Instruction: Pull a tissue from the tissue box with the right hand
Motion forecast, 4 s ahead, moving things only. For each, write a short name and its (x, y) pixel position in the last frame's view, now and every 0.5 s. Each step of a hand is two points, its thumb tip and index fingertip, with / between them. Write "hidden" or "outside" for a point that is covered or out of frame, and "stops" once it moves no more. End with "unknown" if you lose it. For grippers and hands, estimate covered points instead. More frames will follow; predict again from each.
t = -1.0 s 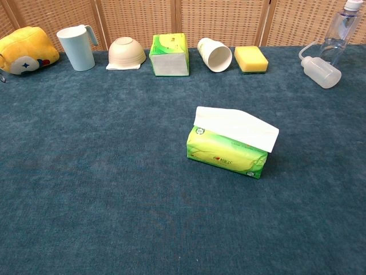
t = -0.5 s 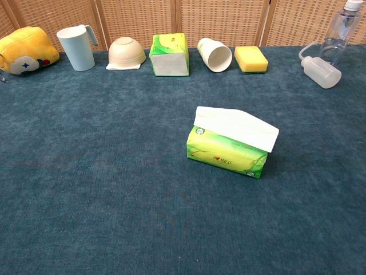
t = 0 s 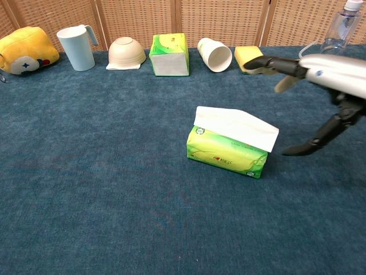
white paper tissue: (236, 127) (236, 127) (234, 125) (237, 90) (221, 53) (162, 87) (118, 127) (99, 155) (95, 162)
right five-fingered robot hand: (283, 153)/(244, 66) (249, 156)/(216, 89) (238, 131)/(226, 109) (238, 75)/(235, 68) (218, 20)/(215, 14) (152, 59)/(149, 49) (125, 110)/(113, 84) (148, 119)/(119, 46) (251, 98)/(236, 4)

